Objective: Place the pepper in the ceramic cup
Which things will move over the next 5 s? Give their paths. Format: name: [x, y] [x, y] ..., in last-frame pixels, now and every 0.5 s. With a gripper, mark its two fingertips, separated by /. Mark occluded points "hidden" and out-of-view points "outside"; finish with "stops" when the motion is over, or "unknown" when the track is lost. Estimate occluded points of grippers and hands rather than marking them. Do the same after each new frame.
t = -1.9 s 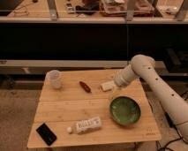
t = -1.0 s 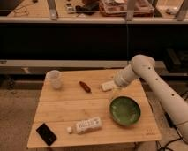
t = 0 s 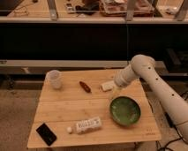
dark red pepper: [85, 87] [85, 87] [85, 87] [85, 87] [85, 87] [85, 87] [85, 87] [85, 87] [85, 87] [83, 86] [78, 75]
robot's right gripper: [108, 81]/[110, 99] [107, 69]/[104, 86] [110, 70]/[100, 84] [101, 78]/[91, 91] [93, 79]/[87, 93] [94, 78]/[90, 92] [92, 79]/[87, 92] [92, 80]/[86, 92] [88, 83]/[84, 93] [86, 87]/[85, 91] [84, 77]/[83, 81]

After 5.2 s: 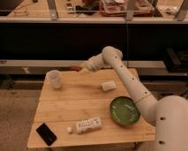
dark red pepper: [76, 68] [68, 68] [59, 67] [53, 70] [51, 71] [52, 73] [55, 73] [56, 72] [57, 72] [55, 73] [54, 74]
robot's right gripper: [81, 71]/[80, 75] [71, 65]/[71, 70] [65, 66]/[65, 71] [59, 70]/[59, 74] [56, 71]/[56, 75] [57, 73]/[57, 77] [61, 73]/[61, 77] [63, 71]/[63, 75] [63, 70]/[64, 74] [60, 72]/[62, 76] [60, 73]/[61, 77]

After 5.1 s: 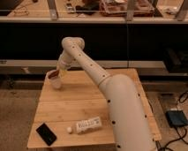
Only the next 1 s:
robot's right gripper: [60, 73]/[61, 77] [58, 68]/[62, 78] [57, 65]/[62, 79]

